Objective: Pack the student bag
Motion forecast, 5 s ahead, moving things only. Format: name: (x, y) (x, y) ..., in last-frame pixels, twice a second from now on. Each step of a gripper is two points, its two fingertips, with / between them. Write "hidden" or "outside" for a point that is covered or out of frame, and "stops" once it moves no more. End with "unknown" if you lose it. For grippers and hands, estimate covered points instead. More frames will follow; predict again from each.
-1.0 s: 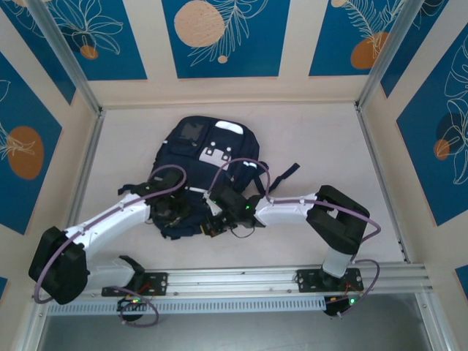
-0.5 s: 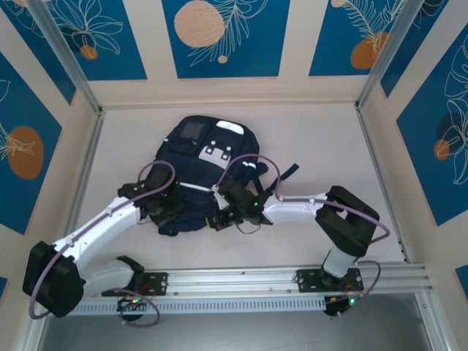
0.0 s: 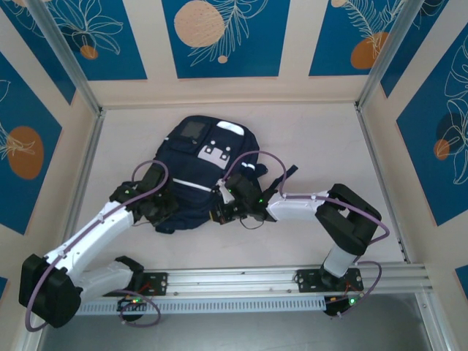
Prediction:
navy blue backpack: (202, 170) (202, 170) (202, 170) (202, 170) (203, 170) (216, 174) (229, 187) stops
robot's left gripper: (171, 210)/(171, 210) (168, 209)/(168, 209) (168, 209)/(168, 209) (168, 209)/(168, 209) (179, 213)/(179, 213) (230, 215)/(230, 215) (239, 233)/(243, 234) (239, 234)/(243, 235) (234, 234)/(238, 236) (210, 195)/(231, 209) (177, 169)/(203, 180)
robot's right gripper: (212, 215)/(213, 214) (217, 209)/(218, 209) (225, 201)/(226, 201) (234, 194)/(236, 194) (241, 191)/(250, 194) (284, 181)/(296, 185) (291, 183)/(302, 186) (287, 181)/(298, 184) (286, 182)/(296, 185) (269, 179)/(294, 177) (270, 164)/(295, 158)

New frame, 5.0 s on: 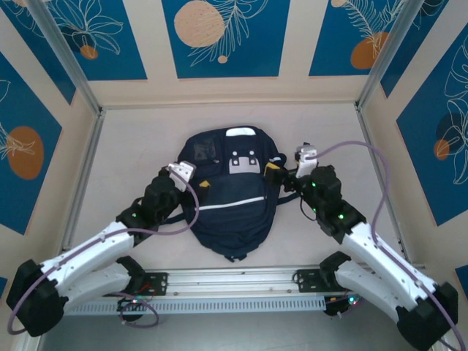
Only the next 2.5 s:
robot's left gripper: (178, 169)/(203, 181) (130, 160)/(158, 160) (142, 170)/(168, 174) (142, 165)/(166, 168) stops
robot's right gripper: (270, 164)/(296, 158) (307, 147)/(335, 146) (304, 175)/(328, 177) (296, 158)/(319, 156) (293, 161)/(316, 159) (293, 161)/(316, 159)

